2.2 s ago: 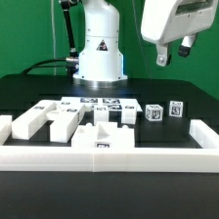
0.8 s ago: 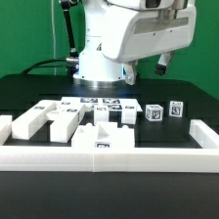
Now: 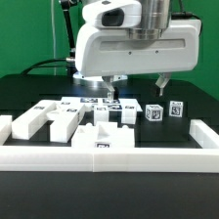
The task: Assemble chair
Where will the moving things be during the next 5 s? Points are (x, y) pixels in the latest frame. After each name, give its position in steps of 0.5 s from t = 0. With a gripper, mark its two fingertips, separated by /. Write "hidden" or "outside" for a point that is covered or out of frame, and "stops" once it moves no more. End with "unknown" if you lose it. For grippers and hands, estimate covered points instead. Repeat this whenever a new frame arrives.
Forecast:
white chair seat: (103, 138) (103, 138) (103, 138) (103, 138) (103, 138) (102, 138) (104, 139) (114, 139) (133, 139) (158, 140) (172, 141)
gripper: (117, 98)/(152, 96) (119, 98)/(156, 98) (108, 118)/(147, 117) (106, 122)/(146, 120) (105, 142)/(142, 141) (115, 144)/(138, 144) (125, 144)/(127, 144) (127, 144)/(129, 144) (156, 143)/(158, 143) (184, 143)/(186, 142) (195, 144)/(197, 144)

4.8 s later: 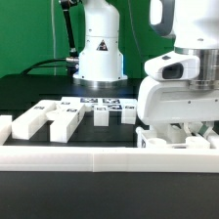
gripper: (195, 144)/(197, 144) (186, 145)/(194, 145) (163, 127)/(199, 125) (141, 110)/(176, 109) (135, 111)/(169, 110) (117, 106)/(150, 106) (116, 107)/(149, 108) (118, 103)/(149, 104) (117, 104)/(148, 104) (115, 111)/(146, 112) (116, 113)/(147, 114)

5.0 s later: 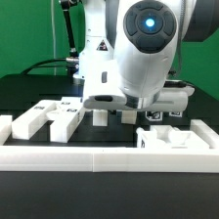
white chair leg: (129, 113) (129, 113) (129, 113) (131, 113) (135, 110) (139, 105) (147, 91) (148, 98) (157, 97) (173, 95) (182, 96)
gripper: (116, 113)/(147, 114) (115, 115)/(145, 116) (120, 116)/(139, 117) (124, 116)/(137, 117) (130, 106)/(144, 106) (131, 111)/(146, 111) (139, 90)/(155, 90) (139, 92)/(156, 91) (153, 83)/(171, 83) (159, 84)/(177, 83) (174, 83)/(192, 82)

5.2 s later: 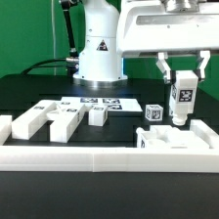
white chair leg: (183, 96) (190, 100) (196, 104) (203, 107) (201, 113) (198, 118) (197, 122) stops
gripper: (175, 81)/(194, 81) (183, 85)/(201, 85) (186, 89)/(204, 89) (196, 93)/(213, 93) (194, 98)/(210, 98) (193, 103)/(209, 103) (191, 107)/(208, 107) (187, 108)/(210, 108) (180, 105)/(217, 106) (182, 93)/outside (179, 99)/(216, 97)

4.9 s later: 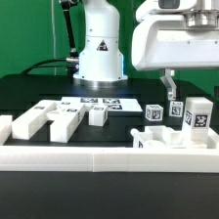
white chair seat: (168, 142) (168, 142) (168, 142) (168, 142) (169, 142) (174, 141) (180, 142) (181, 142) stops
white chair leg: (197, 122) (197, 122) (197, 122) (197, 122) (196, 122) (199, 122) (204, 123) (207, 124) (210, 124) stops
gripper: (180, 98)/(217, 97) (179, 102)/(216, 98) (179, 104)/(216, 100) (184, 106)/(212, 103) (190, 105)/(208, 104) (190, 104)/(209, 106) (196, 105)/(214, 108) (205, 104)/(217, 109) (204, 103)/outside (194, 104)/outside (191, 106)/outside

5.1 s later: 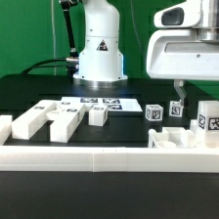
gripper: (191, 107)/outside (188, 111)/outside (200, 111)/outside (201, 110)/outside (204, 110)/(217, 114) (210, 110)/(217, 115) (213, 111)/outside (205, 108)/outside (198, 109)/outside (194, 112)/outside (190, 113)/outside

